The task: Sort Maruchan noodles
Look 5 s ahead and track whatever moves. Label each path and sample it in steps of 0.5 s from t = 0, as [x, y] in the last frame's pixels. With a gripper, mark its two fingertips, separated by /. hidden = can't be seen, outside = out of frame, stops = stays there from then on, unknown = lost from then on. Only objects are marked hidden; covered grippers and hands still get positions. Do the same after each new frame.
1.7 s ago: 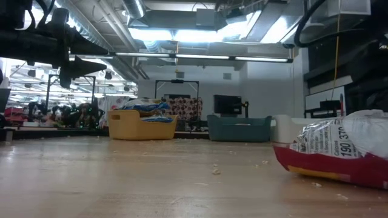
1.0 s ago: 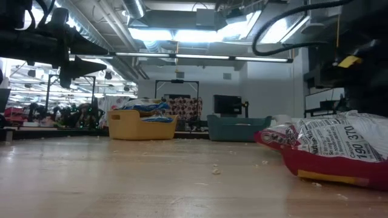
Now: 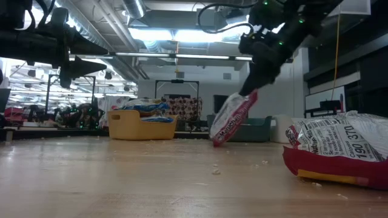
red Maruchan ramen packet: [233, 117] [243, 131] [247, 137] [247, 137] [238, 136] [238, 135] [224, 122] [219, 93] [235, 96] [240, 104] [235, 110]
right gripper: [239, 94]/[244, 96] [236, 81]/[239, 82] [247, 101]/[251, 102] [256, 137]/[260, 140] [247, 139]/[251, 140] [250, 144]/[253, 146] [241, 119]/[244, 121] [234, 88]/[237, 90] [242, 90]/[245, 90] [242, 97]/[245, 97] [235, 102]/[238, 102]

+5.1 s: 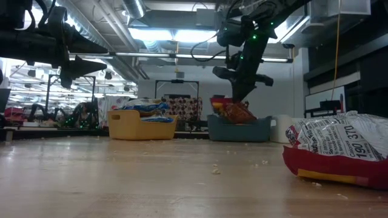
red Maruchan ramen packet: [233, 111] [233, 118] stops
right gripper: [233, 103]/[236, 103] [223, 107]/[226, 108] [243, 117]/[246, 117] [236, 116]/[239, 117] [227, 110]/[230, 111] [244, 113]/[247, 113] [246, 118]/[248, 119] [250, 124]/[253, 125] [248, 120]/[252, 121] [235, 113]/[238, 113] [226, 115]/[229, 116]

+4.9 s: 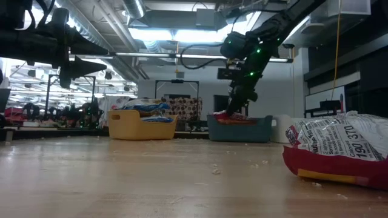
red Maruchan ramen packet: [348, 151] [348, 151] [348, 151] [348, 151] [347, 151] [341, 142] [325, 140] [295, 137] [279, 137] [279, 138] [275, 137]
right gripper: [226, 115]/[229, 116] [223, 116]/[227, 117] [277, 122]/[286, 123] [345, 128]/[361, 132] [352, 139]/[373, 143] [363, 142]/[375, 144] [329, 135]/[339, 137] [287, 120]/[293, 122] [281, 110]/[285, 112] [294, 118]/[306, 116] [300, 131]/[313, 129]

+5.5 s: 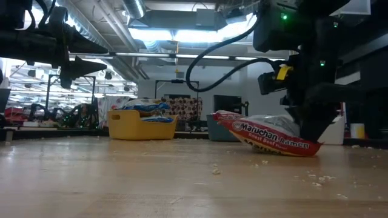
red Maruchan ramen packet: [269, 135] [261, 116] [234, 85] [240, 92] [238, 99] [235, 105] [234, 109] stops
right gripper: [304, 142]/[310, 145] [290, 116]/[295, 118] [251, 84]/[255, 85] [253, 91]/[256, 93] [251, 91]/[254, 92] [249, 90]/[252, 92] [227, 77]/[230, 78] [231, 102]/[234, 102] [228, 90]/[231, 91] [283, 74]/[286, 75] [377, 88]/[386, 90]

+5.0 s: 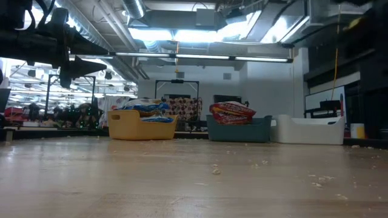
orange Maruchan ramen packet: hidden hidden hidden hidden [380, 122] [333, 125] [309, 133] [312, 134] [308, 132] [305, 132] [287, 108]
orange Maruchan ramen packet: hidden hidden hidden hidden [352, 144] [303, 142] [276, 139] [275, 139] [272, 139] [268, 139] [264, 139]
right gripper: [377, 88]/[386, 90] outside outside outside [371, 120]/[380, 122] [299, 96]/[304, 97] [291, 81]/[295, 82] [331, 117]/[339, 116] [335, 138]/[340, 140] [332, 141]/[337, 144] [315, 109]/[319, 110]

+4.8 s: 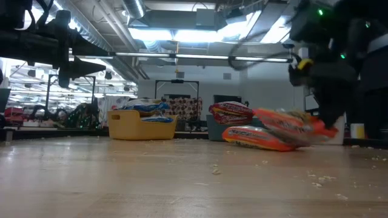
orange Maruchan ramen packet: [293, 126] [277, 81] [298, 84] [299, 100] [304, 110] [310, 120] [314, 129] stops
right gripper: [324, 127]/[329, 128] [301, 82]/[305, 84] [313, 80]/[318, 81] [311, 93]/[316, 93] [309, 102]/[314, 102] [308, 108]/[312, 108] [304, 114]/[308, 114] [295, 129]/[302, 127] [289, 137]/[297, 136] [286, 142]/[292, 141] [284, 145]/[289, 145]

